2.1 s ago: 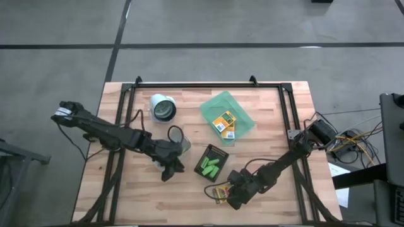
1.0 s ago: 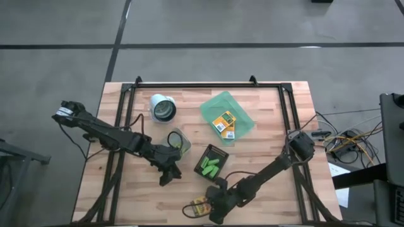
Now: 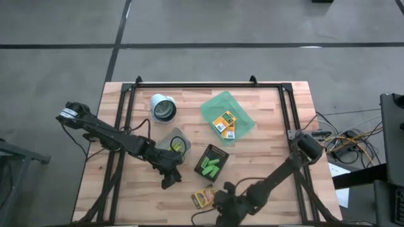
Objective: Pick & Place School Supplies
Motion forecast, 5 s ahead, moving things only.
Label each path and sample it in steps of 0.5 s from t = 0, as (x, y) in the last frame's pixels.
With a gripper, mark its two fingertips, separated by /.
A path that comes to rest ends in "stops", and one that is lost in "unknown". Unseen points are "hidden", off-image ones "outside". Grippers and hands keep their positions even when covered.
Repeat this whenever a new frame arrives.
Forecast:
robot's left gripper: (180, 178)/(181, 181) (182, 178)/(182, 181) (182, 177)/(182, 181) (182, 177)/(182, 181) (182, 177)/(182, 181) (182, 177)/(182, 181) (182, 178)/(182, 181) (186, 179)/(186, 182) (186, 181)/(187, 183) (195, 192)/(196, 195) (194, 189)/(196, 191)
robot's right gripper: (212, 206)/(212, 206) (211, 204)/(211, 204) (220, 201)/(220, 201) (219, 200)/(219, 200) (216, 194)/(216, 194) (216, 187)/(216, 187) (210, 197)/(210, 197) (208, 194)/(208, 194) (209, 197)/(209, 197) (209, 196)/(209, 196) (208, 191)/(208, 191)

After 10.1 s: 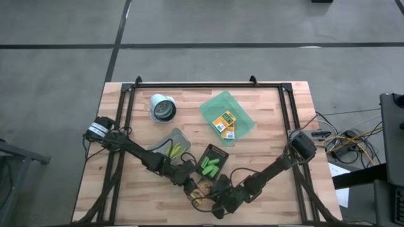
yellow crayon box: (201, 192) (203, 193) (203, 193) (203, 193) (203, 194) (205, 181) (209, 162) (213, 115) (222, 103) (224, 112) (225, 118)
robot's left gripper: (195, 185)/(197, 187) (197, 186)/(199, 188) (198, 188)/(199, 188) (198, 188)/(199, 189) (200, 188)/(200, 189) (202, 187)/(202, 188) (205, 157)/(205, 158) (208, 115)/(208, 115) (217, 101)/(218, 102) (227, 107)/(228, 108) (224, 116)/(225, 117)
robot's right gripper: (207, 197)/(207, 197) (207, 197)/(207, 197) (207, 197)/(207, 197) (208, 200)/(208, 200) (217, 202)/(217, 202) (223, 196)/(223, 196) (223, 194)/(223, 194) stops

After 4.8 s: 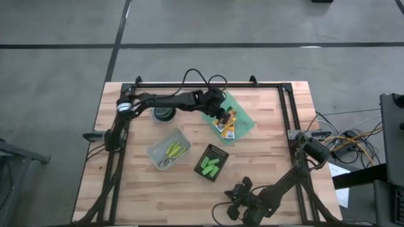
robot's left gripper: (225, 114)/(226, 114) (223, 114)/(225, 116) (222, 112)/(226, 115) (223, 101)/(227, 103) (231, 91)/(234, 95) (218, 94)/(221, 102) (197, 123)/(199, 131) (178, 138)/(180, 145) (169, 133)/(170, 139) (167, 132)/(169, 138) (162, 134)/(164, 140)
robot's right gripper: (224, 193)/(224, 193) (225, 192)/(225, 192) (226, 191)/(226, 191) (226, 191)/(226, 191) (226, 191)/(226, 191) (226, 190)/(226, 190) (225, 174)/(225, 174) (236, 162)/(236, 162) (244, 145)/(244, 145) (240, 123)/(240, 123) (247, 124)/(247, 124)

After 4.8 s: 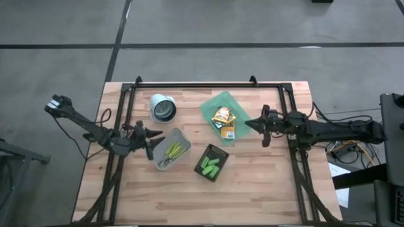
robot's right gripper: (245, 122)/(245, 122) (249, 126)/(249, 126) (249, 129)/(249, 129) stops

